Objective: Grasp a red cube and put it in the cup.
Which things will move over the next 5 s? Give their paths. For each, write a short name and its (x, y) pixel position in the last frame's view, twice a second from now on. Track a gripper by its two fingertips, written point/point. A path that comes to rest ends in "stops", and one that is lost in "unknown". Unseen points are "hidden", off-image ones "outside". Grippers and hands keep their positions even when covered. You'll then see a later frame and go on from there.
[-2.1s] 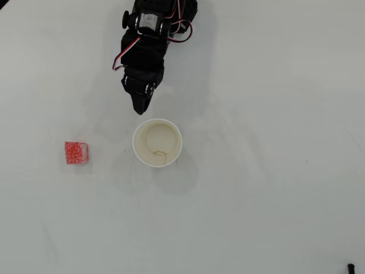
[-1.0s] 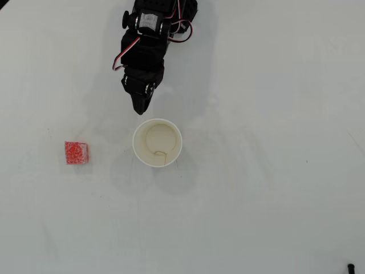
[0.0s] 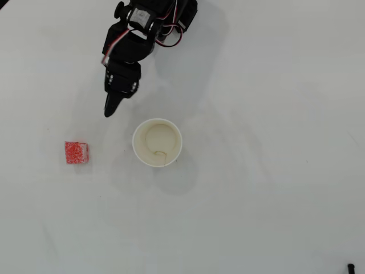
gripper: (111, 113)/(111, 113) (109, 118)/(109, 118) (106, 122)/(108, 123) (93, 130)/(113, 143) (75, 141)/(101, 160) (70, 141)/(101, 165) (66, 140)/(97, 165) (62, 141)/(93, 165) (60, 145)/(91, 169) stops

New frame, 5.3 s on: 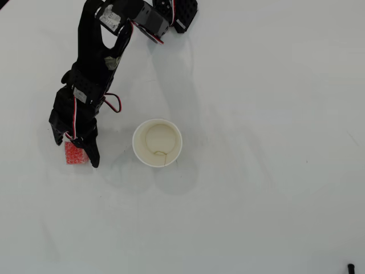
red cube: (76, 153) (76, 153) (76, 153) (76, 153) (76, 153) (75, 153) (66, 152) (58, 147) (64, 147) (82, 143) (98, 140)
gripper: (61, 147)/(93, 169) (57, 150)/(91, 172) (50, 153)/(85, 176) (49, 151)/(82, 174) (54, 148)/(87, 170) (54, 148)/(87, 170) (53, 149)/(68, 159) (53, 149)/(62, 155) (63, 151)/(72, 156) (77, 146)/(86, 152) (96, 142)/(105, 147)

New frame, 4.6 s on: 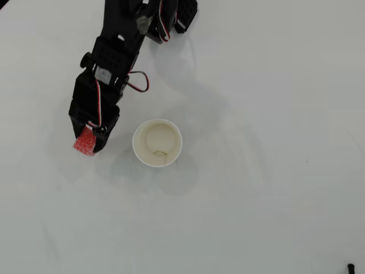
red cube: (86, 142) (103, 139) (111, 140) (120, 141) (133, 142) (143, 143) (148, 143) (150, 142) (160, 139) stops
gripper: (81, 146)/(91, 151) (100, 143)/(110, 148) (105, 148)/(115, 152) (116, 152)/(126, 156) (129, 151)/(139, 154) (138, 153)/(148, 156) (143, 152)/(153, 155) (142, 153)/(155, 156) (142, 150)/(159, 154) (136, 147)/(148, 152) (109, 135)/(109, 135)

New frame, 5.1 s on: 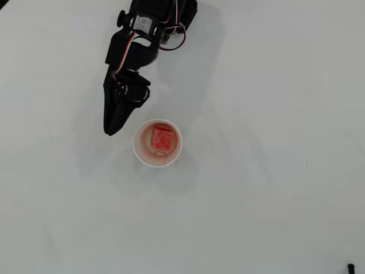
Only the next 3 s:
gripper: (108, 134)/(108, 134) (128, 124)/(128, 124) (141, 110)/(141, 110) (151, 110)/(151, 110) (154, 111)/(154, 111) (154, 111)/(154, 111) (151, 110)/(151, 110)

